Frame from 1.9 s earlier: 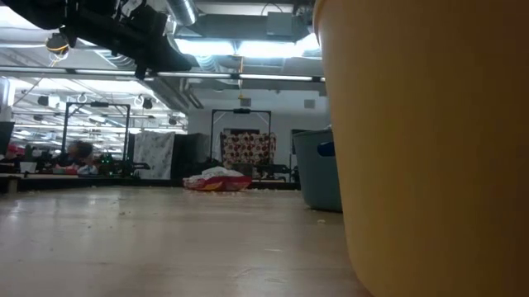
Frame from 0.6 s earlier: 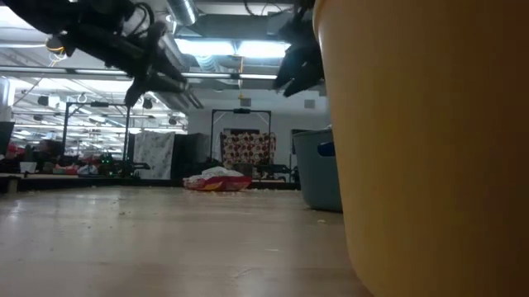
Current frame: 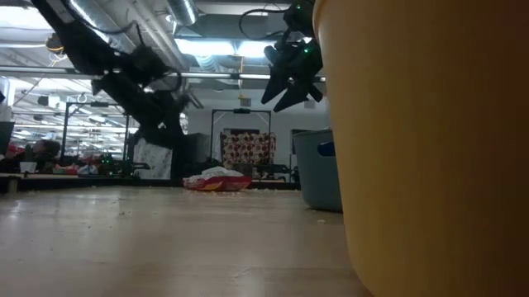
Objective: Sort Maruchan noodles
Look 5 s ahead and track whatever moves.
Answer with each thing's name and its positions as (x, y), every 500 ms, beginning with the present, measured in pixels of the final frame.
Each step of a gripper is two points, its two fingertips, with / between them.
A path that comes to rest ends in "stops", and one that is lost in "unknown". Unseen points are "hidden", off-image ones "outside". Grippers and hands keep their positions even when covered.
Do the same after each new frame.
red Maruchan noodle packet: (217, 180) (217, 180) (221, 180) (228, 180) (233, 179) (232, 180) (231, 181) (230, 182) (216, 182) (213, 180) (207, 181)
robot's left gripper: (184, 149)/(190, 145) (206, 156)/(211, 152) (210, 175)/(213, 174) (211, 188)/(211, 188) (207, 196)/(207, 196) (205, 194)/(205, 194) (204, 194)/(204, 194) (207, 193)/(207, 193) (206, 145)/(207, 145) (198, 125)/(198, 124) (193, 117)/(193, 117)
robot's right gripper: (264, 94)/(276, 102) (264, 94)/(276, 102) (264, 93)/(276, 103) (247, 103)/(259, 114) (243, 124)/(255, 134) (234, 138)/(260, 158) (225, 149)/(250, 171) (228, 162)/(246, 177) (232, 165)/(240, 173) (235, 161)/(235, 161) (233, 108)/(234, 110)

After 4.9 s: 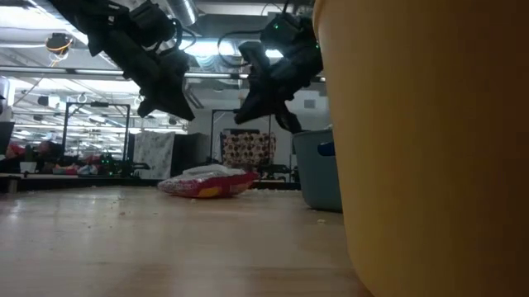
red Maruchan noodle packet: (207, 181) (207, 181) (207, 181) (207, 179) (205, 170) (206, 172) (203, 171) (203, 170) (199, 172) (200, 151) (201, 131)
robot's left gripper: (193, 118)/(193, 117) (178, 153)/(178, 153) (175, 161)/(175, 161) (169, 188)/(169, 188) (159, 201)/(159, 201) (156, 204)/(156, 204) (157, 203)/(157, 203) (159, 202)/(159, 202) (162, 200)/(162, 200) (168, 185)/(168, 185) (164, 149)/(164, 149)
robot's right gripper: (233, 108)/(234, 109) (228, 115)/(243, 131) (229, 116)/(247, 134) (228, 115)/(246, 133) (222, 139)/(241, 157) (215, 138)/(234, 159) (200, 139)/(218, 165) (196, 140)/(215, 168) (197, 143)/(210, 164) (199, 147)/(208, 161) (201, 138)/(208, 151)

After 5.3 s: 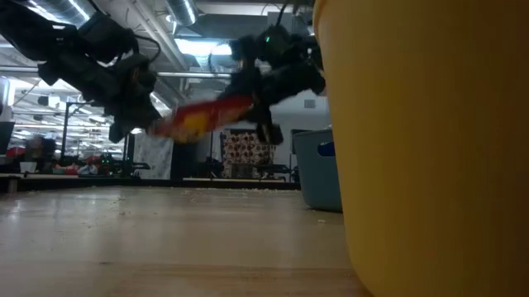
red Maruchan noodle packet: (202, 118) (256, 52) (299, 0) hidden hidden hidden hidden hidden hidden hidden hidden
robot's left gripper: (168, 128)/(168, 128) (169, 112)/(169, 112) (169, 113)/(169, 113) (169, 115)/(169, 115) (169, 115)/(169, 115) (169, 115)/(169, 115) (169, 116)/(169, 116) (169, 116)/(169, 116) (170, 115)/(170, 115) (182, 72)/(182, 72) (170, 10)/(169, 8)
robot's right gripper: (207, 92)/(212, 106) (273, 12)/(276, 32) outside outside outside outside outside outside outside outside outside

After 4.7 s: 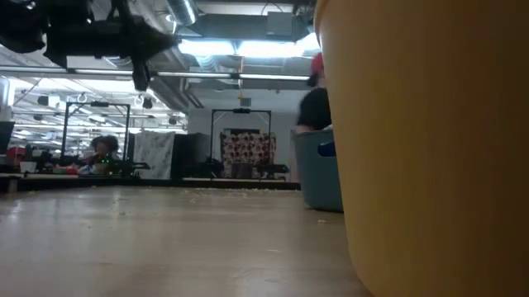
robot's left gripper: (181, 42)/(181, 42) outside outside outside (121, 23)/(121, 23) (115, 39)/(115, 39) (122, 44)/(122, 44) stops
robot's right gripper: outside outside (419, 1)/(409, 32) (419, 48)/(410, 77) (412, 48)/(406, 78) (414, 54)/(406, 81) (414, 70)/(406, 93) stops

